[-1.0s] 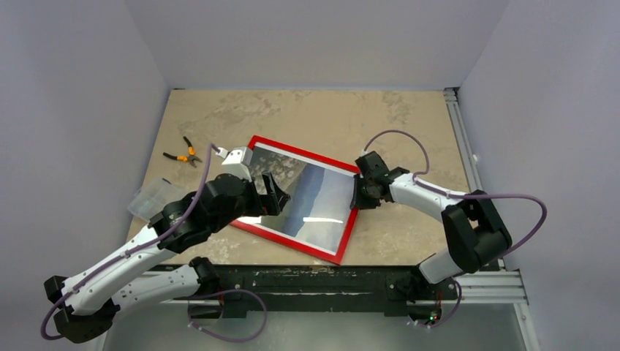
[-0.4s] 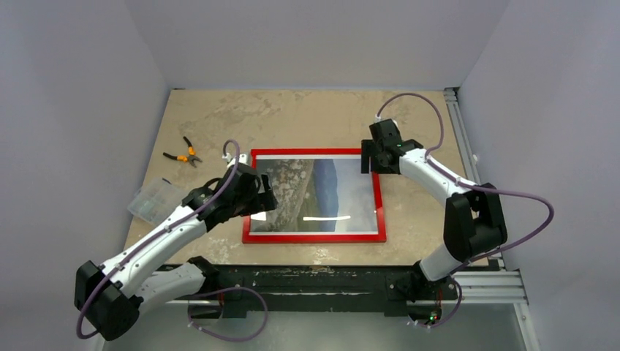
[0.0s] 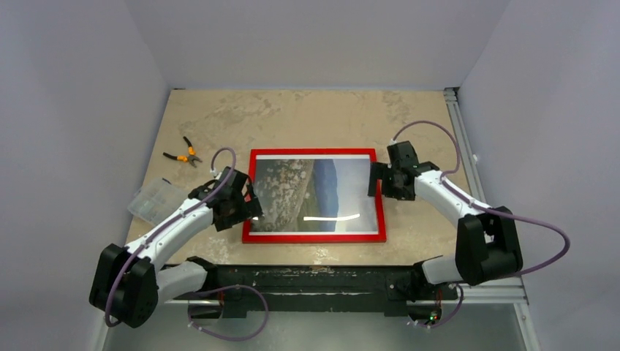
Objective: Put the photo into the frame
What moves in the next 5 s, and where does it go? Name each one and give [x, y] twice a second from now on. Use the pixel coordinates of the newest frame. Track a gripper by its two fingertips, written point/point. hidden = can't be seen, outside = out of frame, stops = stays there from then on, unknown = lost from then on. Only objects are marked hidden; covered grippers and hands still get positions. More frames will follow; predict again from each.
red picture frame with landscape photo: [314, 194] [318, 193] [328, 185] [333, 183] [333, 184] [334, 184] [329, 189] [322, 190] [320, 179] [320, 177] [328, 177]
robot's left gripper: [234, 226]/[259, 216] [252, 224]/[275, 215] [282, 237]/[308, 236] [303, 249]/[329, 248] [281, 191]/[304, 183] [276, 171]/[299, 161] [275, 175]/[298, 165] [273, 177]/[297, 167] [259, 192]/[284, 181] [262, 209]/[285, 198] [279, 204]/[302, 196]
robot's right gripper: [371, 194]/[396, 197] [359, 190]/[381, 197] [361, 156]/[383, 162] [360, 140]/[384, 147] [363, 188]/[385, 199] [363, 218]/[382, 225] [366, 212]/[373, 215] [371, 192]/[372, 193] [359, 166]/[381, 168] [358, 194]/[379, 201] [357, 196]/[378, 204]

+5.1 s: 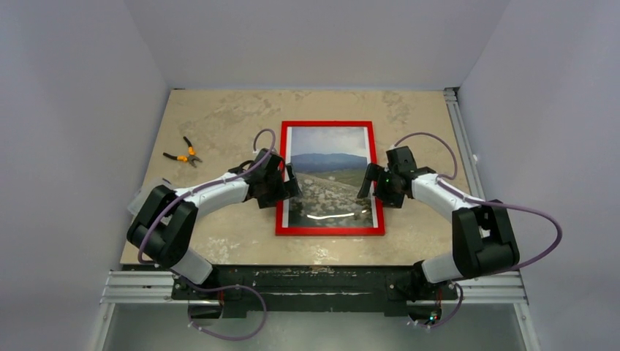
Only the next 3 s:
robot's left gripper: [279, 204]/[302, 196] [273, 197]/[297, 189] [244, 177]/[267, 174] [211, 185]/[241, 181] [198, 181]/[227, 175] [198, 172]/[226, 169] [197, 163]/[225, 159]
robot's right gripper: [358, 196]/[378, 204] [359, 190]/[381, 198] [368, 165]/[391, 170] [389, 170]/[416, 173] [395, 186]/[422, 187] [399, 169]/[425, 173] [399, 159]/[425, 163]

